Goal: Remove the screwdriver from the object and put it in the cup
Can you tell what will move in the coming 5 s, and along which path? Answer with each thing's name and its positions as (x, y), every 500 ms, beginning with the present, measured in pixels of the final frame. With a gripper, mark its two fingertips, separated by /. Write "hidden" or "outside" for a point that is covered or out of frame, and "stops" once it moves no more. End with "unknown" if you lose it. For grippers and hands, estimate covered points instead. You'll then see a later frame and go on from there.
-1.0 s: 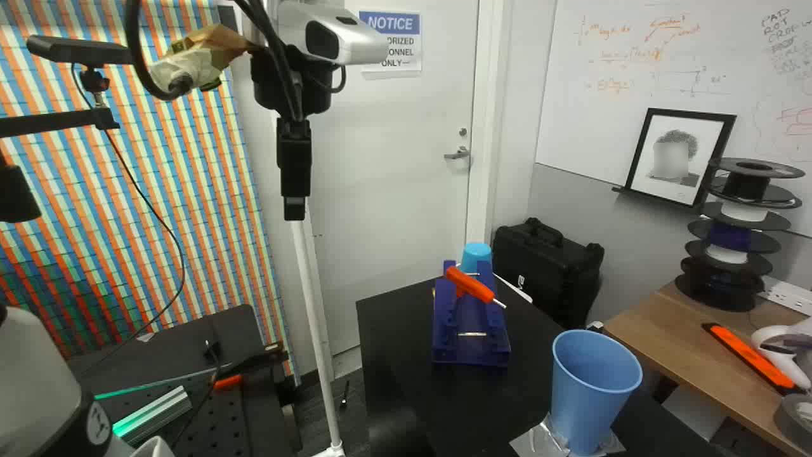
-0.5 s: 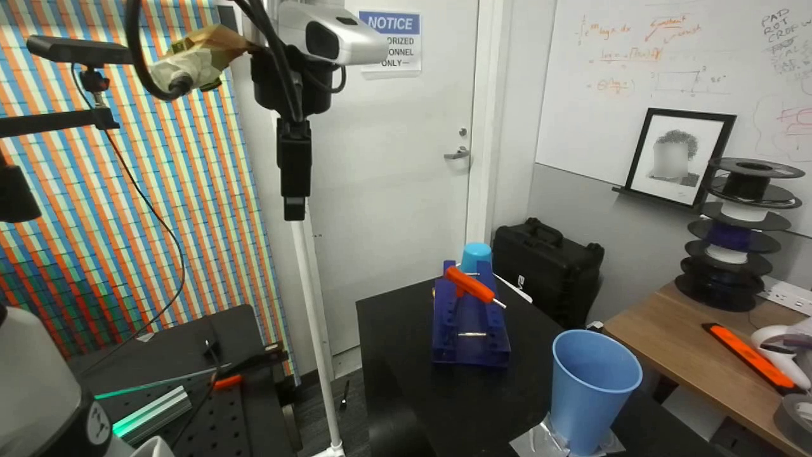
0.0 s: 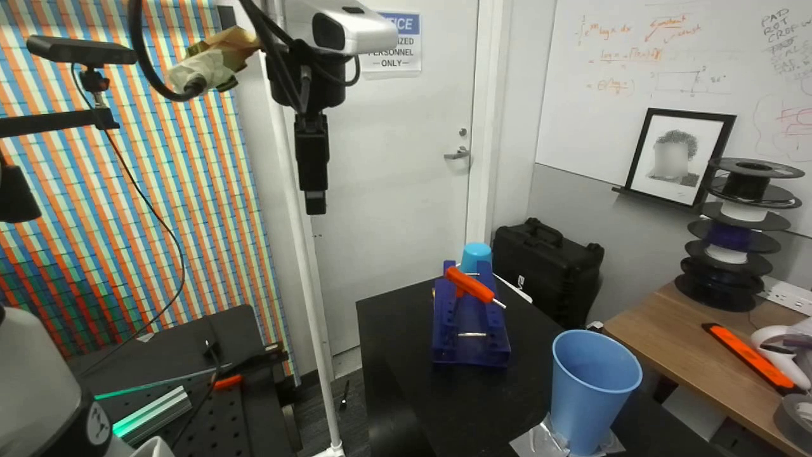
orange T-handle screwdriver: (471, 288) (471, 288) (471, 288) (474, 286) (475, 281) (468, 275) (467, 270) (467, 271) (467, 273) (466, 277) (464, 267)
gripper: (318, 213)/(316, 179) (383, 223)/(390, 188) (408, 270)/(429, 231) (433, 322)/(460, 278) (440, 335)/(465, 295) (443, 310)/(466, 267) (456, 281)/(473, 237) (436, 279)/(438, 239) (450, 301)/(438, 263) (478, 304)/(462, 281) (476, 291)/(473, 287)

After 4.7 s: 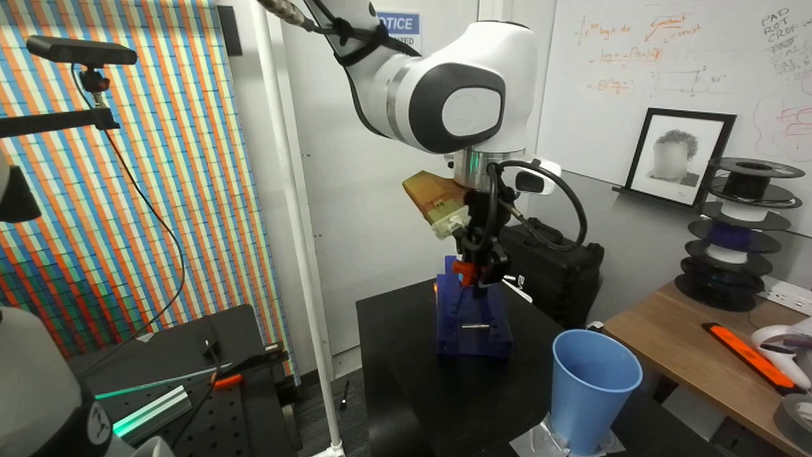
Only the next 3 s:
orange T-handle screwdriver: (466, 279) (462, 255) (459, 232) (501, 224) (572, 226) (578, 274) (570, 312)
gripper: (479, 297)/(469, 285) (474, 285)/(470, 280) (468, 250)/(463, 246) (509, 205)/(504, 201) (595, 233)/(588, 226) (594, 287)/(589, 279) (584, 316)/(579, 306)

